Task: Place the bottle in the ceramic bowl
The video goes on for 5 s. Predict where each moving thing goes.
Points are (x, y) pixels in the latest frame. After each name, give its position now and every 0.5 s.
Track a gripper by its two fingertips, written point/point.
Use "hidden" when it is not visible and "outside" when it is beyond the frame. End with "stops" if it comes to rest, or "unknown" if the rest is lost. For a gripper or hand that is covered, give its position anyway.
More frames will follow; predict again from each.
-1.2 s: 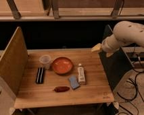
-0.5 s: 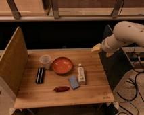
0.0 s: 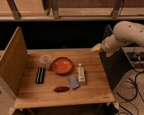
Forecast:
robot's right gripper: (92, 53)/(106, 56) (92, 53)/(106, 56) (92, 53)/(106, 56) (86, 60)/(100, 60) (83, 62)/(96, 62) (78, 66)/(91, 65) (73, 71)/(85, 71) (74, 70)/(86, 72) (74, 70)/(85, 72) (75, 72)/(86, 73) (75, 76)/(85, 77)

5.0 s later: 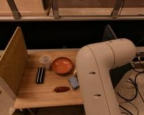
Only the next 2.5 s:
plastic bottle with white label: hidden hidden (81, 64) (70, 58) (63, 55) (61, 54)
robot's right gripper: (75, 76)/(85, 77) (81, 74)/(83, 75) (81, 66)/(81, 67) (70, 59)/(71, 59) (61, 57)/(61, 57) (57, 57)/(63, 57)

